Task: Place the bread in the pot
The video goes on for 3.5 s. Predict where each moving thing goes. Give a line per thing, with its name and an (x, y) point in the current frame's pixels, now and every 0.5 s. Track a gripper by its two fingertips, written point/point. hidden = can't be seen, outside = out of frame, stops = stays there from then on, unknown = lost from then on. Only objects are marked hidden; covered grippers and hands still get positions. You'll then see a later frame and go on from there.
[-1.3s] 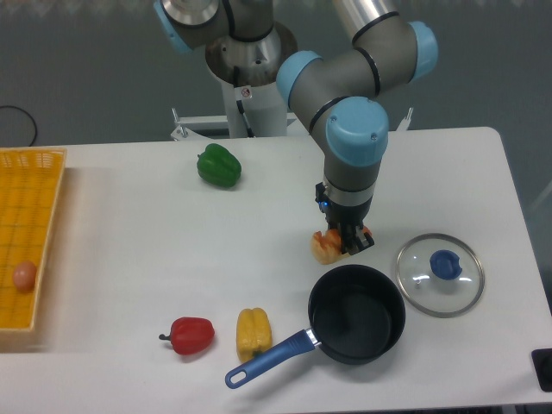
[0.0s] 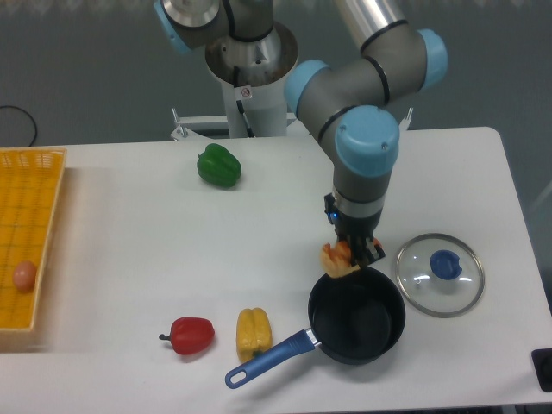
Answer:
bread piece: (349, 256) (357, 282) (360, 300) (353, 319) (345, 324) (342, 320) stops
gripper: (355, 262)/(341, 241) (366, 289)/(351, 268) (369, 310)/(354, 289) (366, 316)/(350, 292) (367, 319)/(342, 281) (364, 280)/(336, 242) (380, 257)/(350, 221) (379, 253)/(361, 213)

